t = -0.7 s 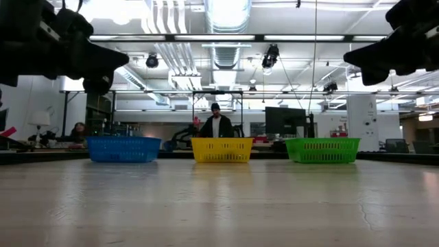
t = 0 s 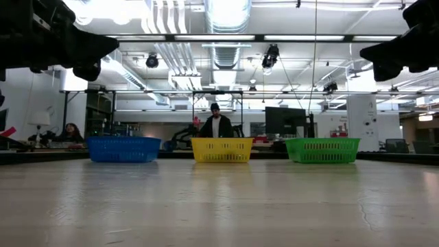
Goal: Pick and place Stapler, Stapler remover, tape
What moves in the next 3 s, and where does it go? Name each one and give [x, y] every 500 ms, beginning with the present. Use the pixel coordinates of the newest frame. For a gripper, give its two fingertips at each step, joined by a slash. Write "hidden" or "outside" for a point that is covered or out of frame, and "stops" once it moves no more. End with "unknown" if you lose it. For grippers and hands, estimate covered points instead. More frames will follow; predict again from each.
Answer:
robot's left gripper: [116, 48]/[115, 46] [117, 63]/[115, 62] stops

